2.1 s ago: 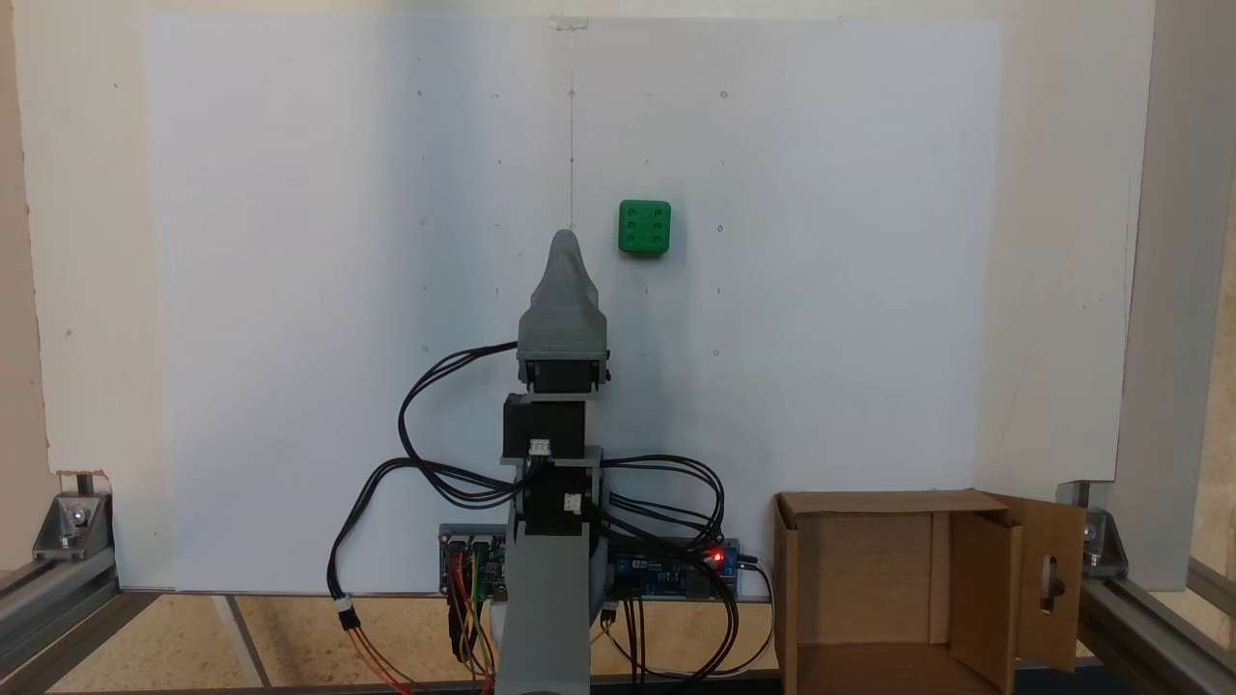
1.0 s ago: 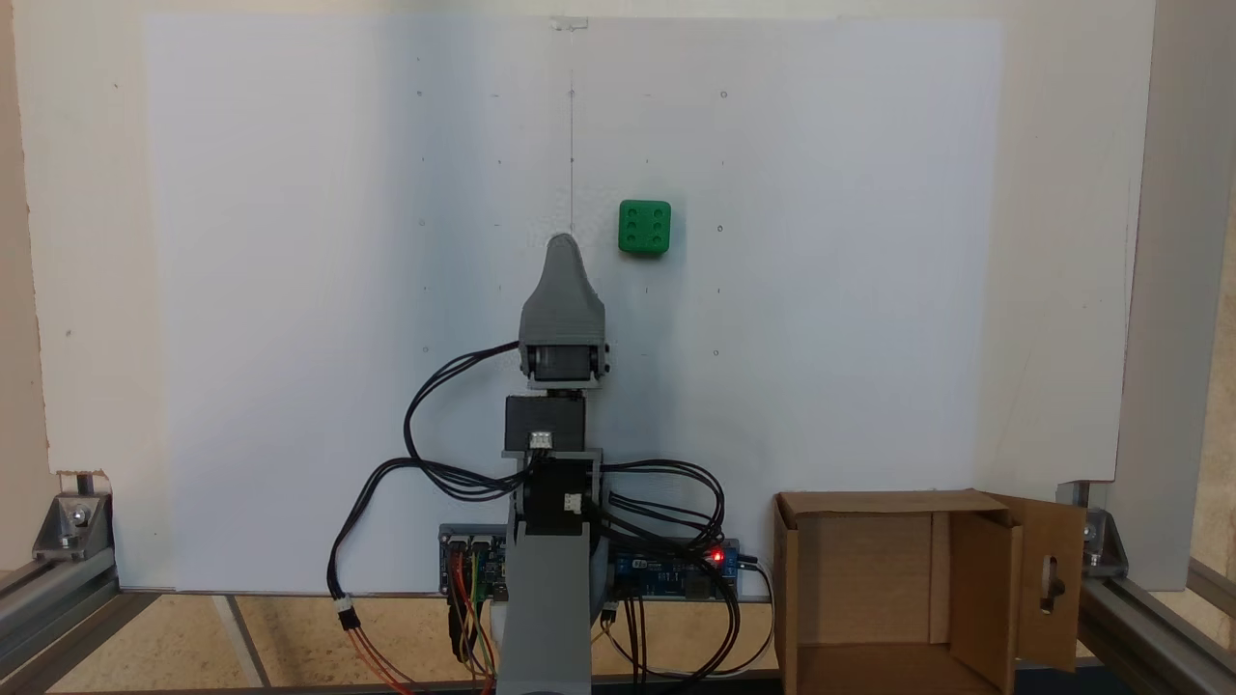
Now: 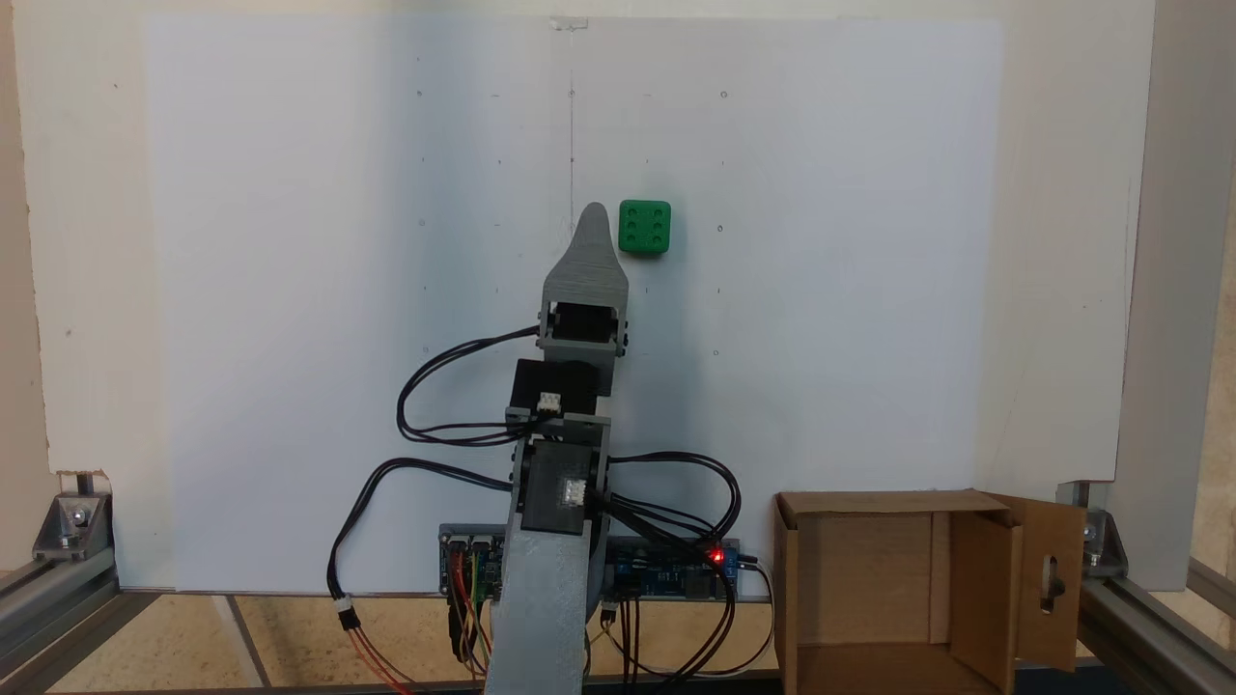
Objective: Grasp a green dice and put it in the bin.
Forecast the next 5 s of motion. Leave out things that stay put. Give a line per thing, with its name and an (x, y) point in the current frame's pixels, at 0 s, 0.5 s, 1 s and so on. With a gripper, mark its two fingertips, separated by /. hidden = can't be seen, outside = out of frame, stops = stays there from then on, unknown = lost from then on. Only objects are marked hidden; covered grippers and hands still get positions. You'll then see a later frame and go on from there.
gripper: (595, 202)/(586, 250) (604, 245)/(587, 315) (612, 230)/(595, 308) (607, 209)/(603, 288) (644, 174)/(635, 254) (646, 175)/(636, 255) (646, 176)/(635, 255) (645, 179)/(635, 256) (642, 185)/(633, 259) (642, 180)/(633, 253) (644, 172)/(635, 244)

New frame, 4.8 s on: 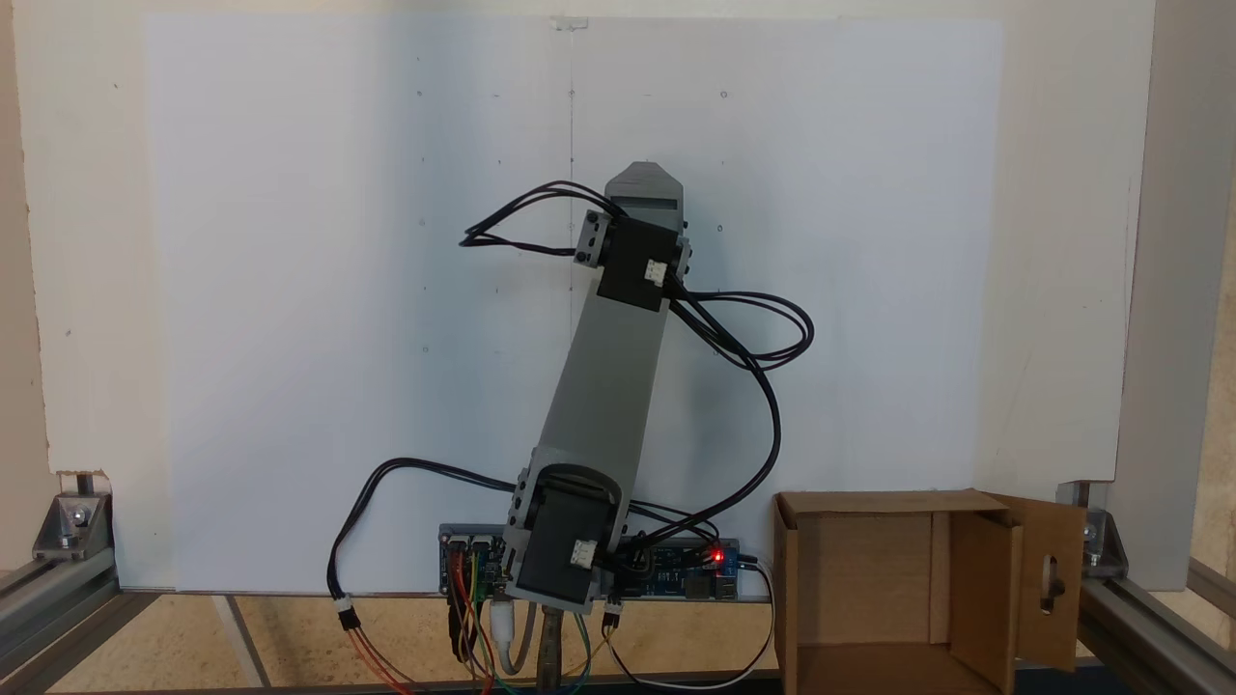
green dice: hidden hidden hidden hidden hidden hidden (809, 425) (902, 612) (933, 593) hidden (877, 569)
gripper: (643, 177)/(634, 249) (645, 169)/(636, 240) (648, 169)/(638, 241) (652, 175)/(642, 242) (650, 206)/(645, 242) (634, 246)/(626, 286) (760, 340)/(731, 370) (950, 612)/(907, 604) (993, 639)/(935, 631) (1125, 569)/(1029, 543) (854, 155)/(794, 198)

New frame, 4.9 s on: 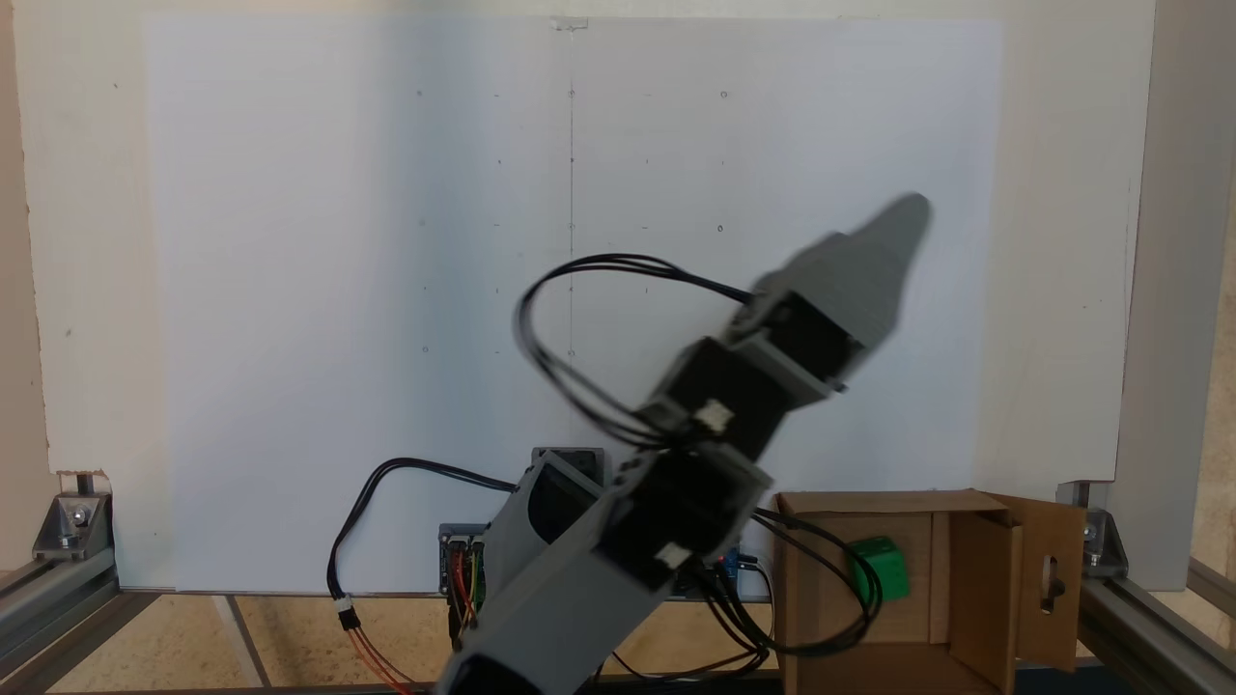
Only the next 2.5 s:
gripper: (946, 204)/(872, 235) (577, 167)/(569, 224) (589, 207)/(581, 251) (583, 216)/(578, 225) (577, 267)/(574, 248) (571, 271)/(569, 254)

